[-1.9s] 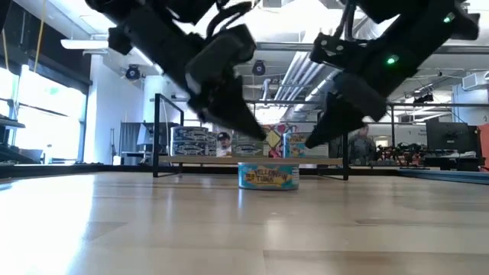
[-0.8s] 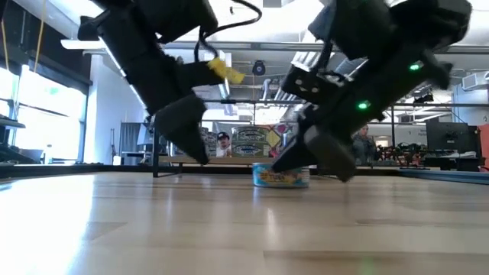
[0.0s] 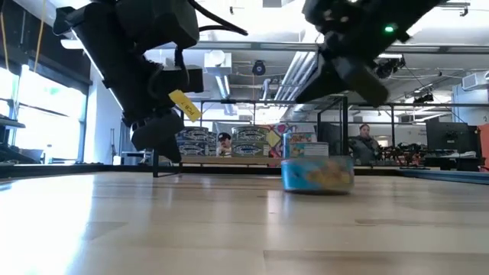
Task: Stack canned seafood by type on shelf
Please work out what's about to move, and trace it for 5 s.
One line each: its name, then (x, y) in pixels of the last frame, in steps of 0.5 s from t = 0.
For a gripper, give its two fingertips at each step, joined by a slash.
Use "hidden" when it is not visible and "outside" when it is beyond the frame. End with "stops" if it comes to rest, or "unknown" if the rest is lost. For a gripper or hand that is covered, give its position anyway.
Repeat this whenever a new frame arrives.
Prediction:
blue yellowfin tuna can: (318, 175) (322, 178) (322, 178) (316, 178) (305, 177) (286, 170) (287, 133) (293, 123) (299, 132) (307, 135) (309, 136)
robot's left gripper: (178, 159)/(178, 159) (189, 156)/(189, 156) (222, 168)/(222, 168) (231, 170)/(231, 170) (231, 170)/(231, 170) (197, 180)/(197, 180) (184, 176)/(184, 176) (186, 174)/(186, 174) stops
robot's right gripper: (298, 100)/(298, 100) (323, 136)/(320, 135) (327, 154)/(316, 146) (341, 182)/(329, 172) (325, 197)/(324, 195) (296, 169)/(296, 169) (283, 132)/(283, 132) (291, 112)/(291, 112) (298, 127)/(298, 127) (307, 130)/(307, 130) (306, 125)/(306, 121)

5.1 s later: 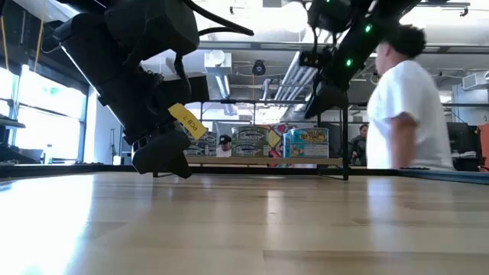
robot's left gripper: (188, 174)/(188, 174) (211, 103)/(211, 103) (173, 53)/(173, 53) (130, 53)/(130, 53) (121, 76)/(121, 76) (118, 63)/(118, 63) (119, 73)/(119, 73) stops
robot's right gripper: (306, 119)/(306, 114) (326, 48)/(322, 52) (382, 37)/(382, 37) (389, 58)/(389, 58) (381, 65)/(381, 65) (389, 72)/(389, 72) (378, 82)/(378, 82) (377, 89)/(377, 89) stops

